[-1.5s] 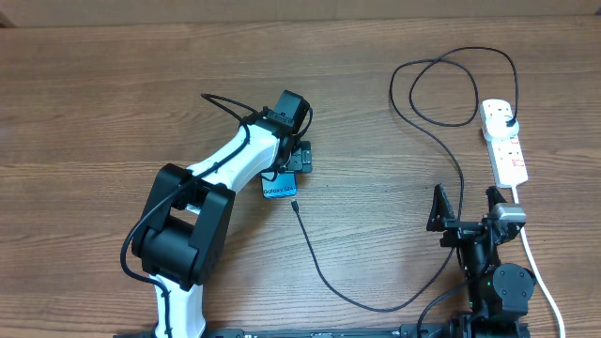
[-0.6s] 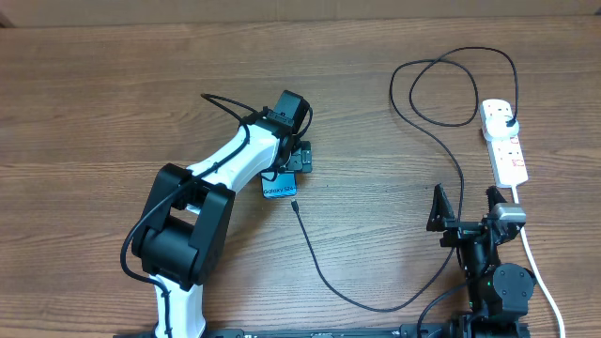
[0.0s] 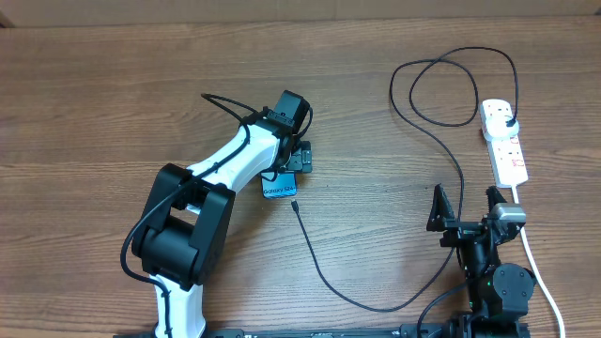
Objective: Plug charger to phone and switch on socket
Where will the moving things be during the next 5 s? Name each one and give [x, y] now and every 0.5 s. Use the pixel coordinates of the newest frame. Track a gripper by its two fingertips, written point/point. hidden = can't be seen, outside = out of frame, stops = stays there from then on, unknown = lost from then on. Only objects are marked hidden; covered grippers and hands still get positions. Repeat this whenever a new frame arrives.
robot's right gripper: [439, 189]/[487, 189] [438, 189]/[487, 189] [439, 189]/[487, 189] [439, 189]/[487, 189] [438, 189]/[487, 189] [439, 189]/[487, 189] [438, 189]/[487, 189] [438, 189]/[487, 189] [438, 188]/[487, 188] [401, 209]/[441, 190] [413, 194]/[455, 177]

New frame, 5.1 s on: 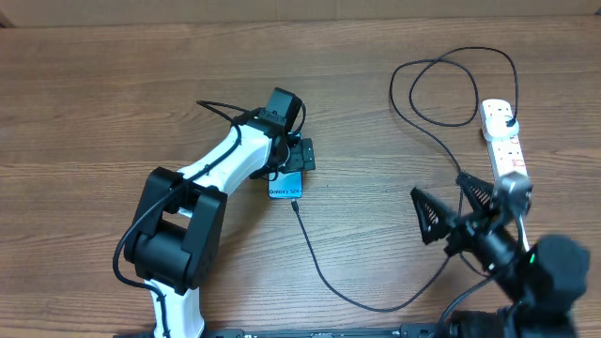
blue Galaxy smartphone: [285, 166] [284, 167] [284, 169] [288, 171] [290, 173] [288, 173] [289, 176] [291, 179] [293, 193] [293, 201] [295, 195]
robot's left gripper: [268, 171]/[307, 165] [266, 177]/[302, 172] [266, 179]/[300, 175] [273, 186]/[308, 190] [272, 181]/[312, 174] [271, 179]/[306, 174] [272, 184]/[308, 179] [276, 184]/[308, 185] [275, 199]/[308, 209] [279, 203]/[305, 210] [280, 197]/[307, 203]
robot's right gripper: [414, 190]/[455, 175] [397, 167]/[429, 166] [386, 169]/[413, 177] [373, 172]/[396, 185] [364, 167]/[389, 182] [369, 166]/[396, 183] [370, 167]/[397, 184] [370, 166]/[397, 184] [369, 166]/[396, 184] [351, 170]/[377, 189] [344, 162]/[366, 180]

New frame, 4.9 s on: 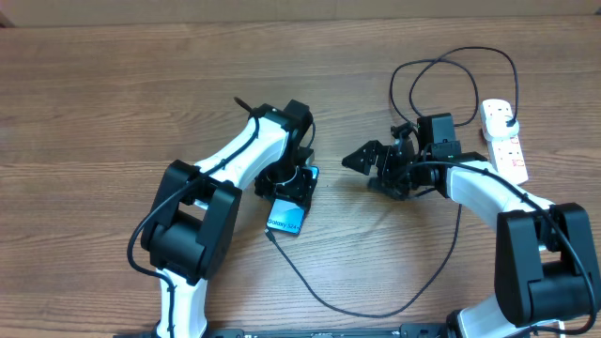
blue Galaxy smartphone: [293, 199] [299, 180] [296, 176] [294, 177] [294, 177] [294, 177] [294, 177] [296, 177] [298, 176] [309, 169] [317, 173]
robot's left gripper: [278, 201]/[305, 208] [285, 182]/[312, 190] [296, 171]/[324, 181] [278, 160]/[320, 175] [280, 160]/[319, 171] [274, 180]/[314, 191] [275, 180]/[314, 189] [279, 181]/[310, 188] [282, 178]/[313, 186] [292, 172]/[323, 180] [300, 177]/[330, 186]
robot's right gripper: [345, 163]/[368, 181] [342, 155]/[362, 175] [327, 154]/[346, 174] [332, 159]/[355, 181] [358, 159]/[383, 184] [362, 159]/[388, 183] [362, 158]/[388, 183] [359, 159]/[384, 184] [351, 156]/[374, 177] [340, 144]/[359, 164] [325, 151]/[344, 168]

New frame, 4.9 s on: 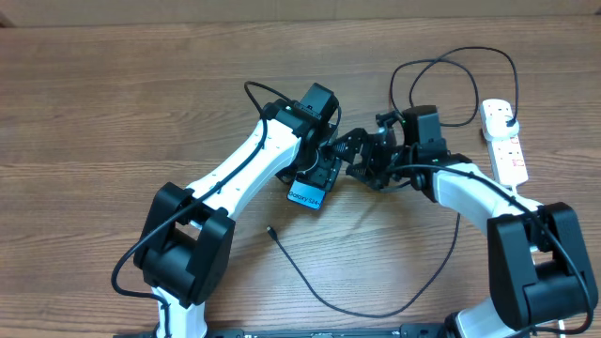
blue Galaxy smartphone: [316, 173] [321, 173] [327, 174] [333, 175] [334, 164] [334, 153] [334, 152] [334, 154] [324, 166] [323, 190] [335, 200]
robot's left gripper: [301, 176]/[331, 186] [308, 180]/[337, 191] [313, 180]/[349, 197] [311, 178]/[346, 192] [338, 159]/[352, 167] [346, 155]/[352, 161] [343, 164]/[349, 166] [343, 167]/[343, 168] [329, 177]/[329, 177] [325, 202]/[325, 202] [352, 218]/[352, 218]
robot's right gripper: [326, 150]/[346, 168] [327, 152]/[341, 163] [331, 161]/[331, 161] [340, 156]/[340, 156] [337, 147]/[337, 147] [337, 130]/[337, 130] [336, 130]/[336, 130] [336, 132]/[337, 133] [357, 119]/[362, 130] [394, 148]/[409, 175] [400, 157]/[420, 185]

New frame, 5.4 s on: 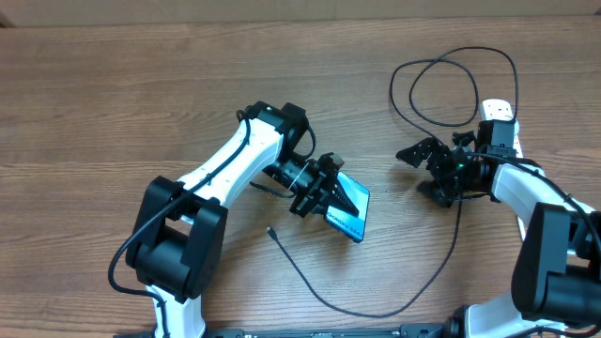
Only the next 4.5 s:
robot's left gripper: [357, 215]/[357, 214] [358, 214]/[358, 213] [363, 208]/[364, 207] [365, 205]/[366, 204] [365, 205]/[366, 204] [366, 204]/[366, 203] [366, 204]/[366, 203] [366, 204]/[366, 203] [366, 204]/[366, 203] [361, 207]/[361, 207]

